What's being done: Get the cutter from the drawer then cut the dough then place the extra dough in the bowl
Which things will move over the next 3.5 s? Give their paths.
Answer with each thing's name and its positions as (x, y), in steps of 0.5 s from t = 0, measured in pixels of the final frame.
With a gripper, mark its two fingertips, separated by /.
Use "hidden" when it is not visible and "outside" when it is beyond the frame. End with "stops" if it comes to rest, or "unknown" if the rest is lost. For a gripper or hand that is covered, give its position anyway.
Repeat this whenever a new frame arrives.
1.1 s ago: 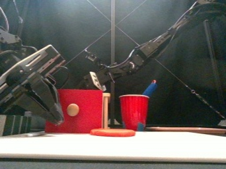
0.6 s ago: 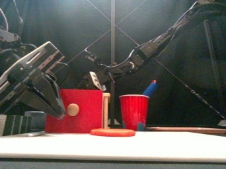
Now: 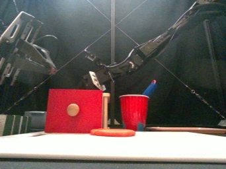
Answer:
left gripper: (56, 71)/(52, 74) (59, 55)/(56, 58) (61, 38)/(60, 42) (61, 39)/(61, 44) (60, 40)/(62, 47) (60, 42)/(61, 48) (58, 44)/(59, 51) (57, 47)/(59, 54)
right gripper: (68, 98)/(70, 100) (71, 85)/(73, 87) (73, 71)/(76, 73) (76, 74)/(80, 79) (78, 80)/(84, 87) (77, 97)/(84, 102) (79, 101)/(84, 103) (74, 89)/(78, 91)

